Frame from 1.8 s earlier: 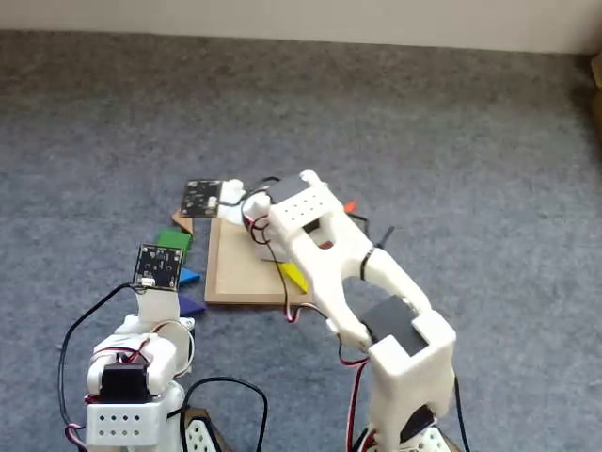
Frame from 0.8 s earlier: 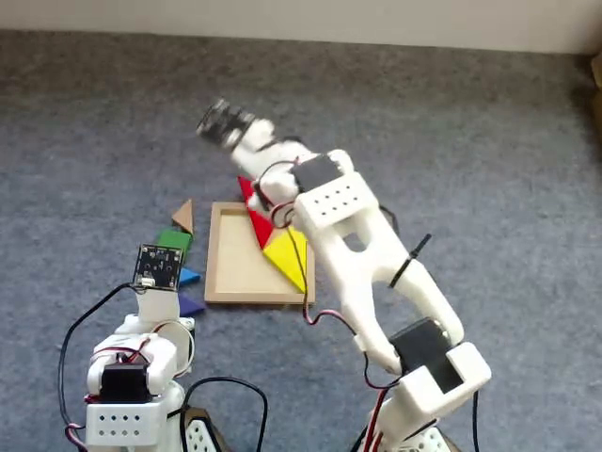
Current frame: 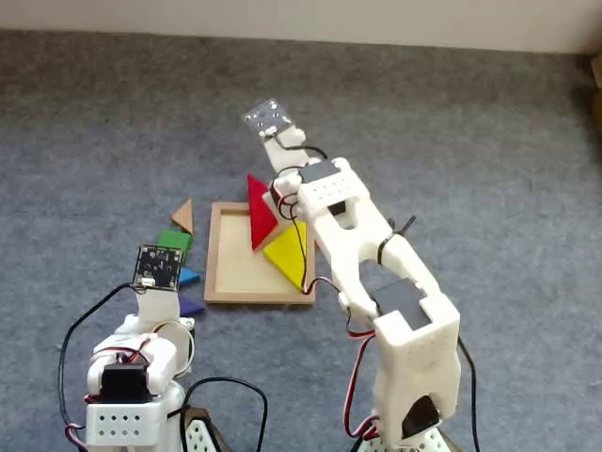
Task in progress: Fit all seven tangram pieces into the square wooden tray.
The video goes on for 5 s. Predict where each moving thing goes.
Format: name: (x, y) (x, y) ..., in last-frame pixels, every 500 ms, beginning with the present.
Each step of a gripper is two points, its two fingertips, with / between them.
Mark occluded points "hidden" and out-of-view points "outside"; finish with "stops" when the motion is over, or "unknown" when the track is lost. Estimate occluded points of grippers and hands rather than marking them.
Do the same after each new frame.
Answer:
red large triangle: (263, 213) (263, 219) (263, 225) (263, 226) (283, 223) (283, 222) (280, 223) (277, 224) (275, 224) hidden (265, 218)
right gripper: (277, 222)/(297, 211) (269, 224)/(287, 213) (261, 225)/(278, 216) (258, 226)/(273, 217) (280, 218)/(294, 211) (283, 212)/(297, 204) (278, 229)/(292, 220) (273, 246)/(287, 236) (268, 257)/(282, 246) (263, 259)/(277, 247) (263, 263)/(276, 251)

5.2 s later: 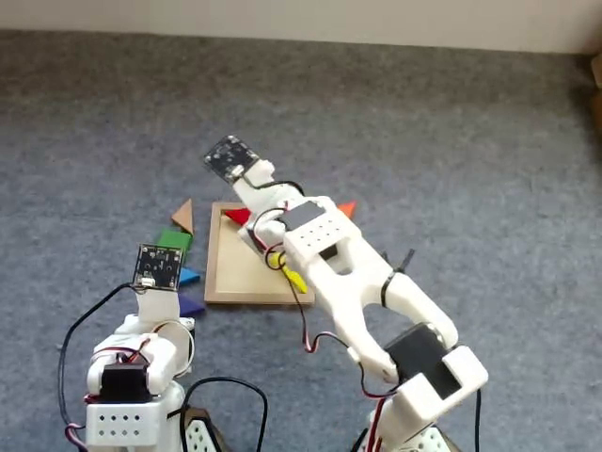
right gripper: (268, 258)/(281, 247) (281, 240)/(294, 230) (280, 250)/(294, 240) (274, 259)/(287, 248) (268, 257)/(281, 247) (268, 252)/(281, 242) (269, 255)/(282, 244) (273, 258)/(286, 248) (292, 249)/(306, 241) (310, 239)/(325, 233) (321, 244)/(336, 239)

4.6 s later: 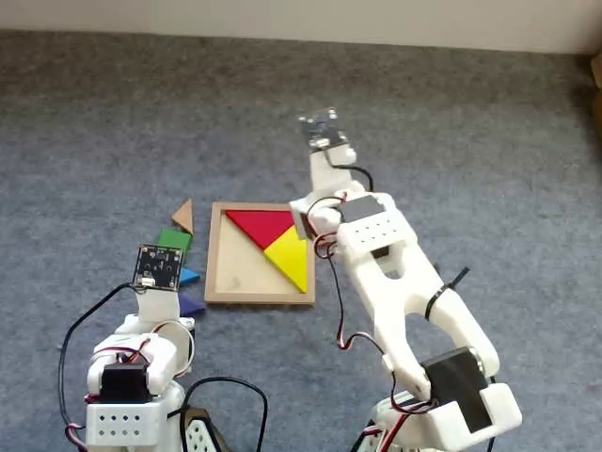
left gripper: (158, 325)/(173, 325) (158, 325)/(173, 325) (158, 325)/(173, 325) (158, 325)/(173, 325) (158, 324)/(173, 324) (155, 315)/(170, 317) (151, 301)/(165, 305) (152, 282)/(165, 287) (157, 261)/(174, 268) (160, 244)/(185, 254) (157, 242)/(203, 259)
right gripper: (314, 237)/(329, 232) (323, 246)/(338, 241) (340, 251)/(356, 248) (392, 268)/(408, 267) (408, 297)/(423, 298) (408, 307)/(423, 310) (398, 305)/(413, 308) (393, 303)/(408, 307) stops

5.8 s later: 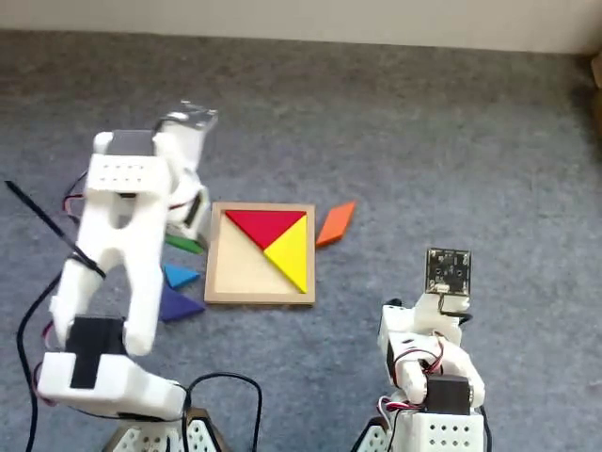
green square: (186, 234) (245, 265) (264, 278) (258, 271) stops
left gripper: (171, 231)/(203, 245) (233, 257)/(259, 283) (252, 268)/(277, 297) (245, 260)/(269, 285) (235, 245)/(264, 269) (169, 210)/(207, 219) (165, 223)/(208, 233) (165, 224)/(208, 232) (179, 220)/(206, 228) (184, 216)/(206, 226) (185, 213)/(205, 224)

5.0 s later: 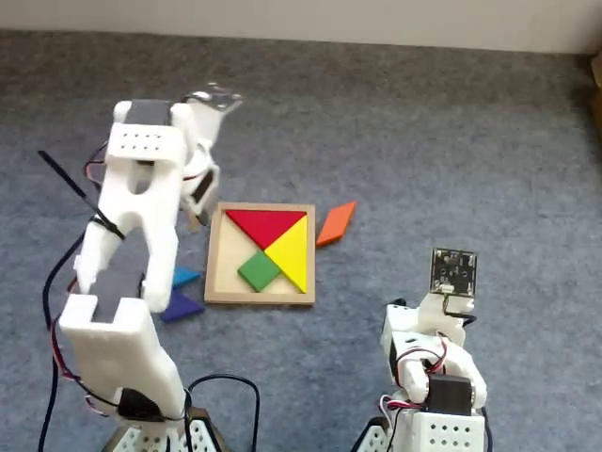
tan small triangle: (193, 215) hidden hidden hidden (281, 284) stops
left gripper: (185, 213)/(205, 224) (232, 246)/(243, 262) (270, 274)/(275, 294) (277, 277)/(282, 301) (258, 253)/(270, 274) (199, 250)/(217, 269) (166, 276)/(185, 297) (162, 300)/(180, 322) (162, 301)/(179, 323) (161, 299)/(179, 321) (151, 293)/(171, 317)

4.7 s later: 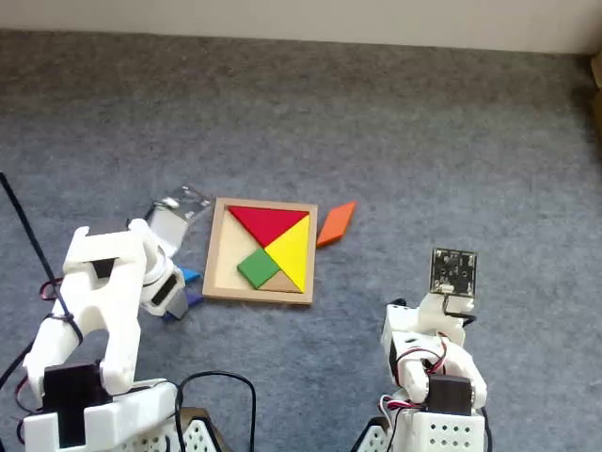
purple medium triangle: (172, 300) (170, 298) (170, 298) (170, 298) (170, 298) (145, 308) (135, 312) (135, 312) (136, 310) hidden hidden
left gripper: (160, 297)/(180, 318) (146, 291)/(166, 315) (151, 290)/(168, 316) (154, 289)/(169, 317) (156, 290)/(172, 321) (146, 294)/(160, 319) (132, 282)/(147, 302) (125, 306)/(143, 341) (128, 307)/(143, 335) (108, 303)/(121, 328) (105, 287)/(119, 312)

